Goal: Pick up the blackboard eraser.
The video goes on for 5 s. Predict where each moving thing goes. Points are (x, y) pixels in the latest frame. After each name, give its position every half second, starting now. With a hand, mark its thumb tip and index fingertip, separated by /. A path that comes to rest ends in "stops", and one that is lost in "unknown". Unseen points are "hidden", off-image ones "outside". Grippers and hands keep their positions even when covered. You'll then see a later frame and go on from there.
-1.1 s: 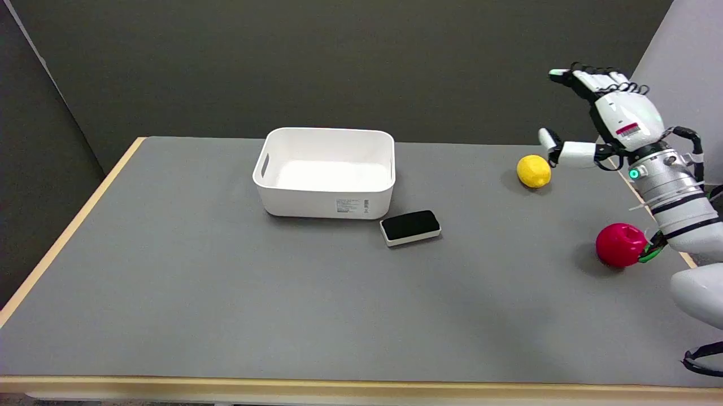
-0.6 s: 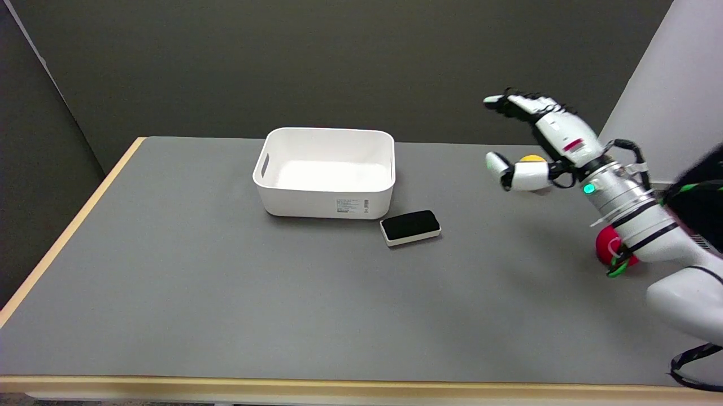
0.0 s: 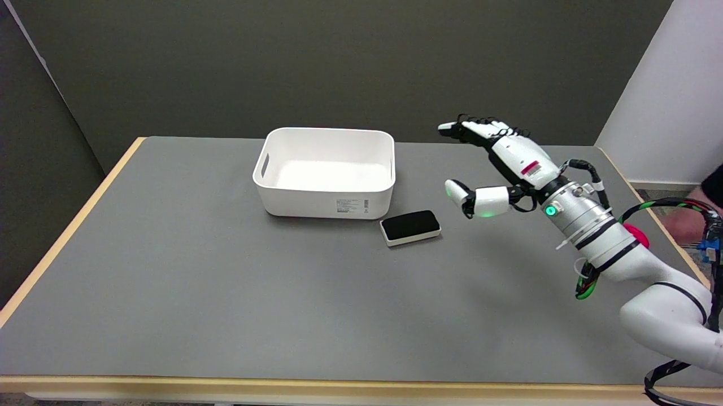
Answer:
black and white blackboard eraser: (410, 228) (410, 228) (410, 228) (410, 228) (410, 228) (410, 228) (410, 229) (411, 231) (411, 233) (414, 226) (438, 188)
white five-fingered robot hand: (448, 184)/(441, 129) (436, 203)/(427, 151) (423, 222)/(413, 173) (418, 235)/(406, 190) (418, 239)/(406, 197) (411, 242)/(400, 200) (407, 246)/(399, 205) (404, 249)/(401, 210) (402, 253)/(403, 215) (405, 245)/(407, 209) (428, 208)/(432, 170)

